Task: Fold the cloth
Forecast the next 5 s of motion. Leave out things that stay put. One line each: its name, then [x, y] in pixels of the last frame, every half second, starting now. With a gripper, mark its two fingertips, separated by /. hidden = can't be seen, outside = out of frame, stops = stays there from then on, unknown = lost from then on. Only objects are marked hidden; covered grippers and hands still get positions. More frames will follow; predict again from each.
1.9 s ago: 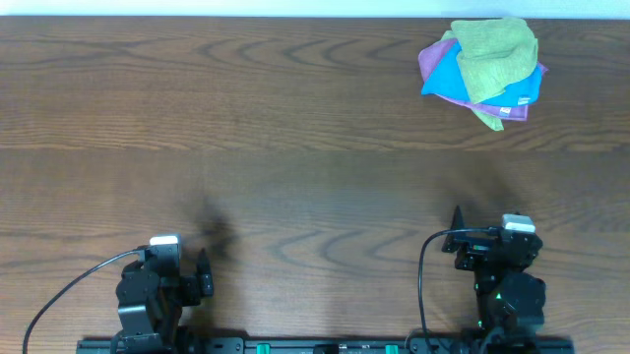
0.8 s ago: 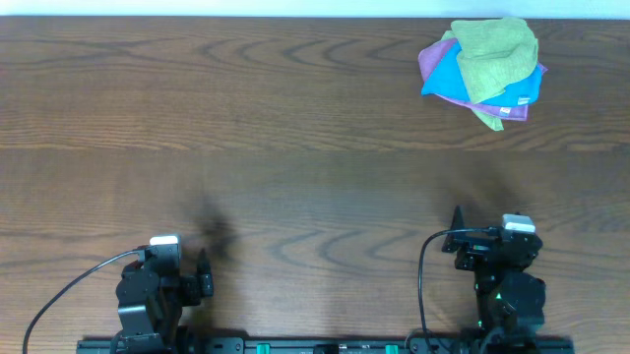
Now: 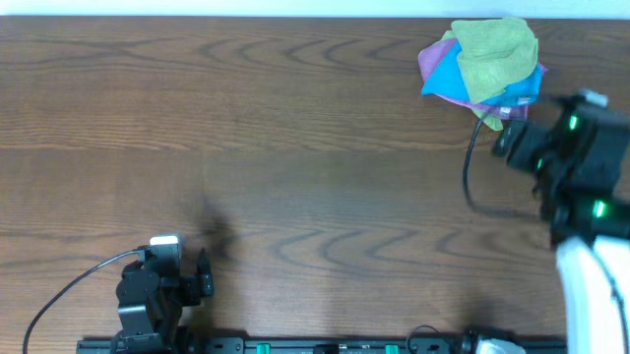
green cloth: [495, 56] [495, 56] [495, 56] [498, 55] [464, 85] [372, 165] [288, 204] [306, 182] [310, 178] stops
robot's right gripper: [509, 114]/[565, 134] [497, 57]/[544, 75] [487, 47]/[529, 63] [501, 61]/[502, 61] [495, 42]/[495, 42] [360, 149]/[360, 149] [286, 173]/[287, 172] [351, 131]/[395, 120] [335, 185]/[365, 186] [334, 190]/[358, 194] [339, 195]/[341, 196]

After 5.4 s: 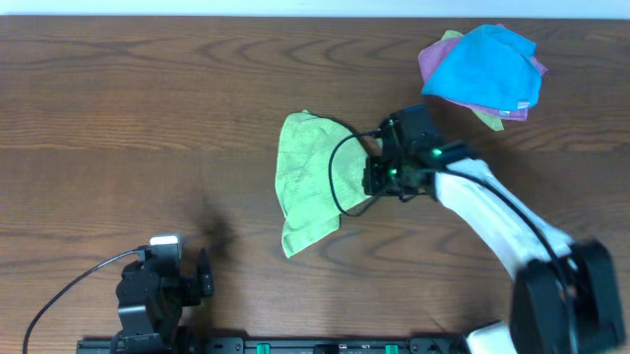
green cloth: [318, 178] [345, 185] [351, 168] [335, 151] [328, 147] [330, 146] [330, 146] [330, 146] [332, 145] [334, 136] [330, 131]
robot's left gripper: [153, 254]/[203, 252] [153, 254]/[203, 252] [153, 254]/[203, 251] [156, 255]/[204, 249] [160, 260]/[202, 244] [160, 261]/[202, 244] [160, 261]/[202, 244] [160, 261]/[202, 244] [160, 261]/[202, 244] [163, 251]/[203, 234] [164, 251]/[203, 234]
robot's right gripper: [365, 182]/[365, 182] [383, 163]/[383, 163] [374, 129]/[374, 129] [313, 102]/[315, 101] [305, 95]/[340, 81] [381, 96]/[406, 102] [368, 117]/[385, 126] [366, 115]/[380, 123] [368, 120]/[368, 120] [356, 80]/[356, 80] [296, 107]/[296, 107]

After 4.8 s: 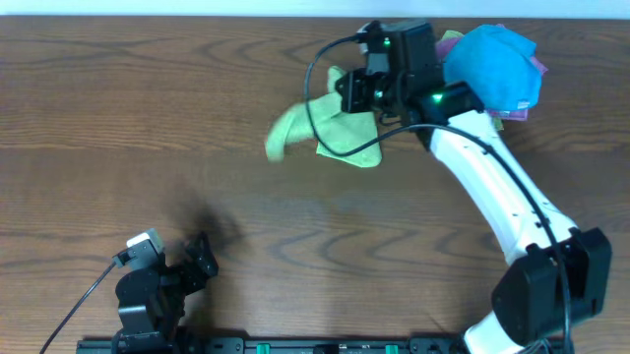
green cloth: [333, 123] [326, 144] [320, 166] [325, 176] [332, 181] [332, 181] [332, 181] [332, 181] [332, 181] [334, 182] [346, 180]
robot's left gripper: [164, 251]/[203, 234] [164, 250]/[203, 233] [175, 249]/[213, 235] [190, 258]/[225, 244] stops
robot's right gripper: [334, 86]/[334, 86] [279, 113]/[279, 113] [359, 154]/[359, 154] [393, 193]/[422, 192] [336, 154]/[363, 143] [310, 142]/[334, 127] [305, 155]/[325, 140] [309, 154]/[325, 141] [318, 147]/[320, 145] [338, 124]/[338, 124] [399, 129]/[399, 129]

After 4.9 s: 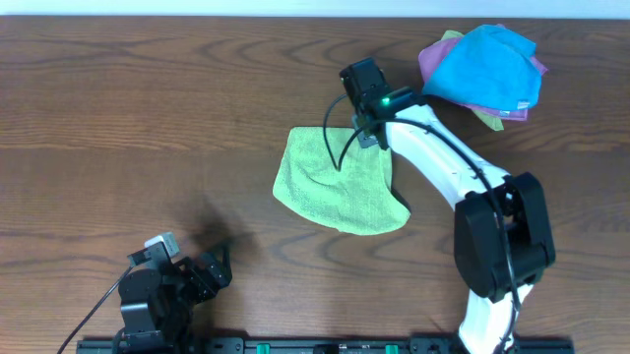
green cloth: [341, 181] [368, 177] [368, 177] [368, 177] [368, 177] [368, 177] [368, 177] [374, 178] [374, 180] [378, 178] [383, 174]
robot's left gripper: [191, 258]/[226, 244] [194, 259]/[228, 244] [190, 248]/[229, 227] [235, 202]/[270, 192] [269, 168]/[293, 163] [289, 174]/[310, 168] [287, 173]/[309, 167] [305, 185]/[323, 180] [318, 182]/[322, 180] [314, 190]/[317, 188] [326, 159]/[333, 154]
robot's right gripper: [387, 124]/[387, 124] [419, 133]/[464, 134] [391, 135]/[440, 140] [385, 212]/[423, 214] [380, 222]/[415, 222] [380, 223]/[415, 223] [380, 225]/[415, 225] [386, 231]/[423, 233] [400, 231]/[441, 236] [402, 233]/[444, 238] [393, 228]/[433, 232]

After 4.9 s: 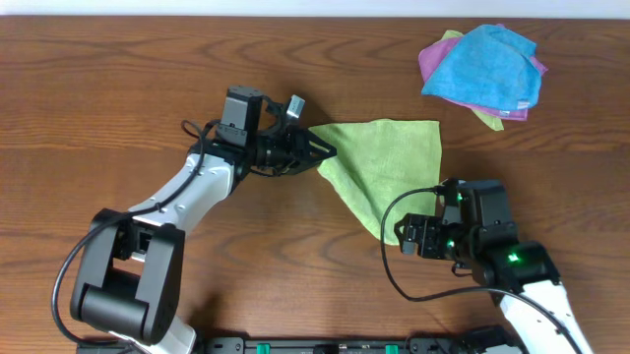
green cloth: [384, 174] [381, 176] [380, 178] [379, 180] [379, 180] [379, 180] [379, 180] [379, 180] [378, 181] [370, 183] [360, 189]
robot's left gripper: [329, 156]/[335, 152] [327, 162]/[338, 157] [335, 164]/[355, 155] [314, 185]/[340, 176] [326, 181]/[352, 176] [327, 178]/[353, 175] [331, 180]/[356, 181] [331, 189]/[351, 189] [342, 190]/[342, 190] [315, 208]/[316, 208] [304, 221]/[305, 221]
robot's right gripper: [396, 227]/[436, 232] [384, 224]/[419, 229] [380, 222]/[413, 228] [380, 222]/[413, 228] [380, 223]/[413, 228] [380, 223]/[412, 229] [380, 223]/[412, 229] [379, 223]/[412, 229] [380, 228]/[412, 234] [384, 228]/[417, 234] [402, 235]/[440, 245]

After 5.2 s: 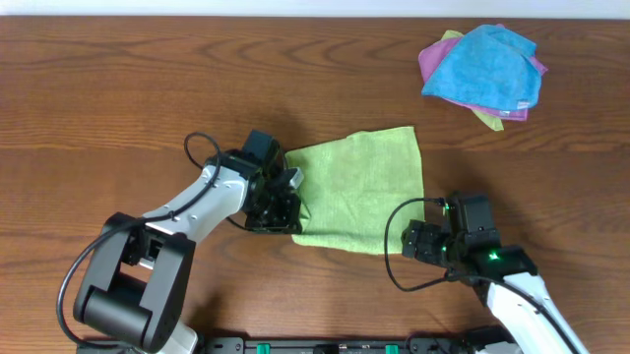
green cloth: [357, 192] [355, 195] [355, 190] [356, 154] [352, 136] [348, 119] [347, 124] [348, 145] [348, 165] stops
robot's left gripper: [301, 231]/[301, 231] [300, 234]/[300, 234] [298, 221]/[299, 221] [292, 133]/[292, 133] [298, 84]/[298, 84] [277, 72]/[278, 71] [275, 146]/[276, 146] [299, 214]/[299, 214] [293, 188]/[294, 188] [291, 162]/[291, 162] [287, 161]/[288, 160]
robot's right gripper: [404, 236]/[441, 247] [401, 231]/[426, 239] [411, 207]/[411, 207] [426, 140]/[426, 140] [423, 96]/[423, 96] [424, 78]/[424, 78] [411, 155]/[411, 155] [415, 217]/[415, 217] [417, 184]/[417, 184] [411, 154]/[411, 154] [408, 145]/[408, 145]

